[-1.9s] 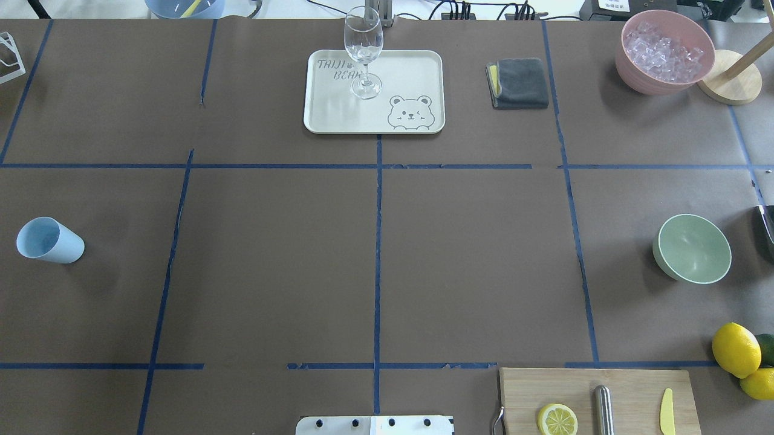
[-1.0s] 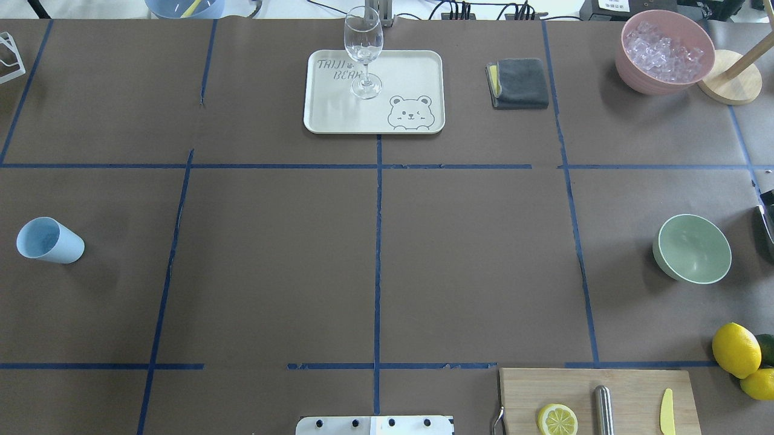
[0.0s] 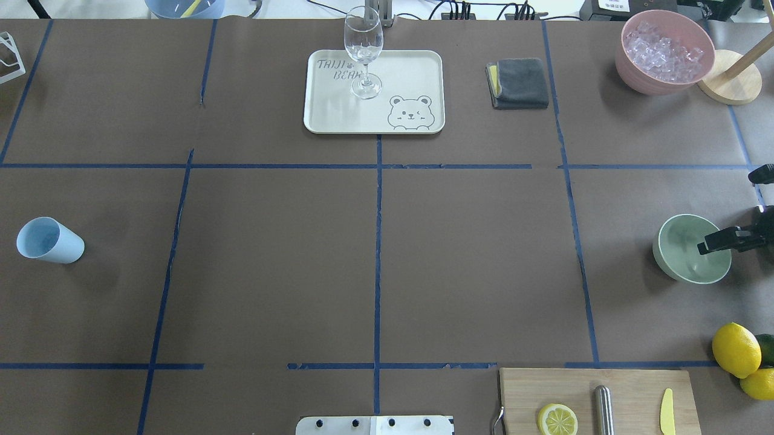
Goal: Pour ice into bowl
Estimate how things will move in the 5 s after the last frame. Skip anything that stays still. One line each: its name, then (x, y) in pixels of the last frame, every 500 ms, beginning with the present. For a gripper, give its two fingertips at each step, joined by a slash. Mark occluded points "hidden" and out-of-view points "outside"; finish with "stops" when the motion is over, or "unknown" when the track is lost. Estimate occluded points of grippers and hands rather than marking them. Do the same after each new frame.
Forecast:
green bowl: (692, 249) (682, 249) (556, 244) (417, 239) (344, 239) (313, 240) stops
robot's left gripper: outside outside outside outside outside outside outside outside/(5, 200) outside/(13, 226) outside/(13, 241) outside/(23, 258)
robot's right gripper: (700, 250)/(736, 247) (697, 253)/(708, 252) (615, 233)/(617, 233) (442, 251)/(444, 252) (357, 258)/(359, 259) (339, 254)/(342, 255) (334, 219)/(365, 237) (381, 198)/(422, 225) (387, 199)/(428, 226) (389, 195)/(430, 222) (446, 178)/(487, 206)

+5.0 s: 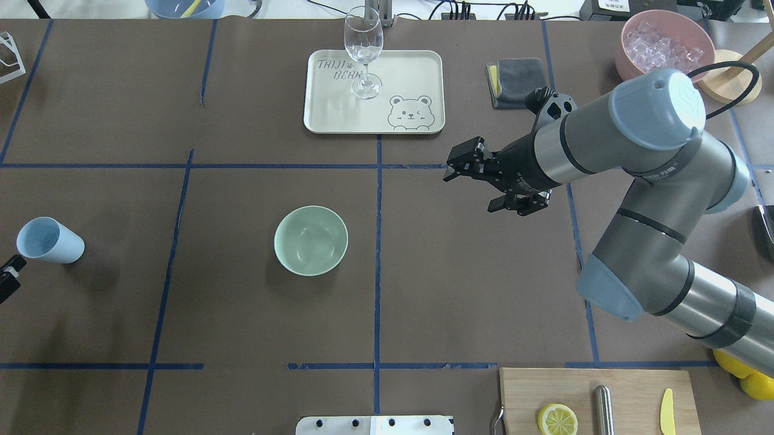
light blue cup: (50, 240) (50, 240) (50, 240) (50, 240) (49, 237) (50, 234) (48, 231) (86, 212) (148, 206) (214, 204) (262, 207)
robot's left gripper: outside/(22, 258) (4, 264)/(50, 264) (18, 267)/(64, 268) (23, 263)/(68, 262) (29, 253)/(75, 252) (38, 234)/(85, 233) (33, 228)/(78, 227) (71, 212)/(106, 214) (177, 174)/(212, 184) (237, 172)/(269, 192) (249, 184)/(273, 208)
robot's right gripper: (445, 178)/(485, 206) (458, 177)/(498, 204) (461, 178)/(502, 206) (465, 181)/(506, 208) (467, 182)/(508, 210) (468, 183)/(508, 210) (467, 183)/(508, 211) (466, 183)/(507, 210) (470, 185)/(511, 212) (476, 194)/(516, 220) (474, 201)/(514, 226)

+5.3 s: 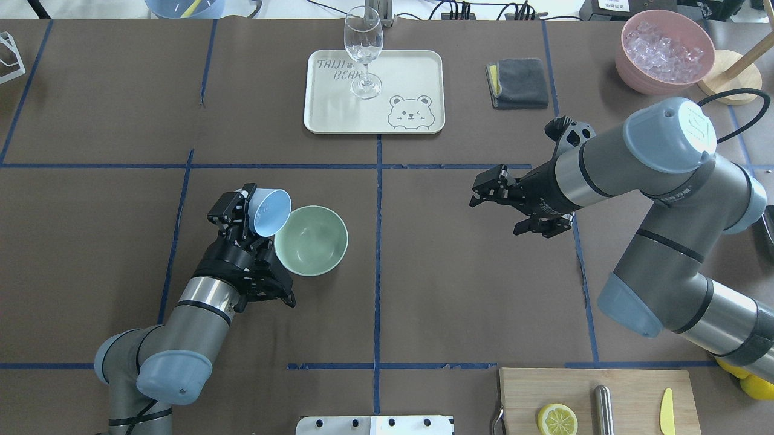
light blue cup: (265, 213) (253, 212) (251, 218) (256, 221) (260, 218) (238, 226) (183, 231) (122, 232) (87, 228) (61, 218) (50, 215)
clear ice cubes: (262, 215) hidden (312, 254) stops
robot's left gripper: (253, 186)/(268, 211) (253, 186)/(252, 208) (256, 196)/(248, 215) (262, 200)/(249, 216) (268, 195)/(257, 212) (232, 198)/(246, 220) (175, 218)/(208, 234) (107, 227)/(145, 231) (85, 228)/(120, 225) (54, 218)/(91, 214) (43, 214)/(78, 209)

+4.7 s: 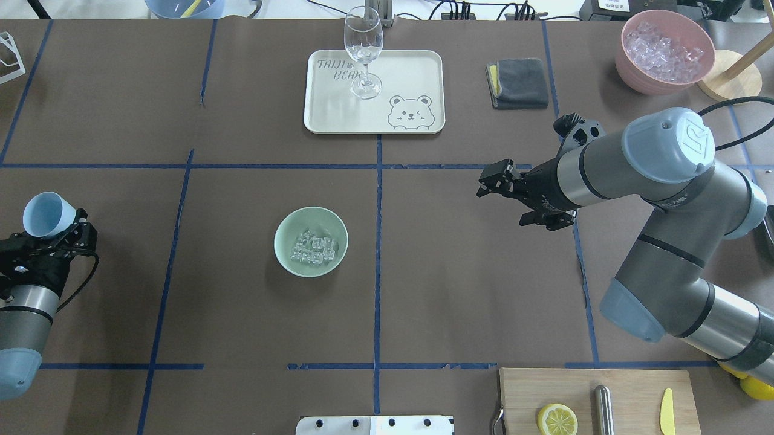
robot's left gripper: (46, 216)/(83, 211) (44, 216)/(78, 209) (54, 216)/(87, 210) (48, 218)/(86, 210) (41, 219)/(87, 211) (26, 218)/(75, 211) (39, 230)/(88, 225) (37, 240)/(87, 241) (27, 263)/(76, 276) outside/(37, 275) outside
robot's right gripper: (480, 193)/(519, 219) (480, 192)/(519, 218) (480, 191)/(518, 218) (479, 191)/(517, 218) (479, 191)/(517, 218) (480, 192)/(519, 218) (480, 192)/(519, 219) (479, 193)/(518, 220) (479, 194)/(517, 221) (445, 205)/(485, 230) (390, 213)/(432, 238)

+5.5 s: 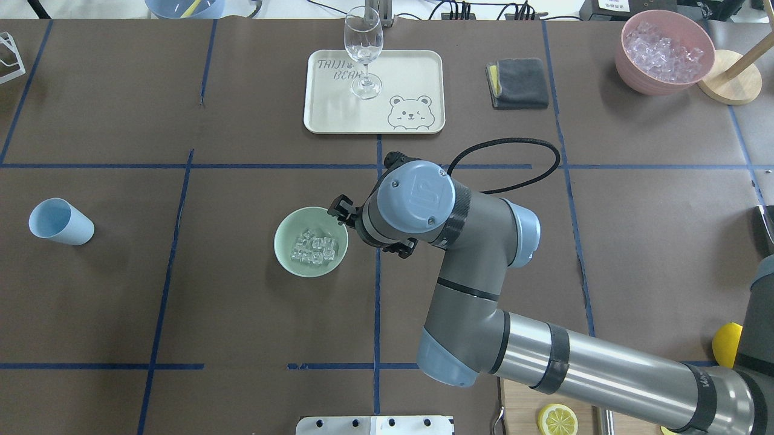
green bowl: (311, 240) (311, 240) (321, 240) (419, 238) (516, 236) (617, 238) (661, 249) stops
clear ice cubes: (313, 248) (313, 248) (320, 248) (415, 245) (510, 243) (607, 246) (649, 255) stops
robot's right gripper: (344, 223)/(384, 246) (332, 245)/(369, 265) (341, 254)/(345, 257) (366, 237)/(368, 238) (496, 244)/(498, 245) (641, 246)/(643, 246) (680, 255)/(682, 256) (680, 258)/(682, 259) (676, 253)/(691, 256) (726, 206)/(756, 221) outside

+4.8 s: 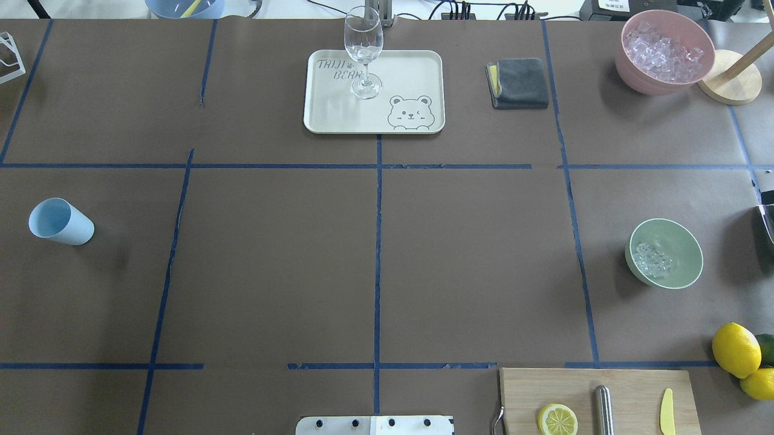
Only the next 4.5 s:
robot's right gripper: (762, 200)/outside outside outside outside outside outside outside stops

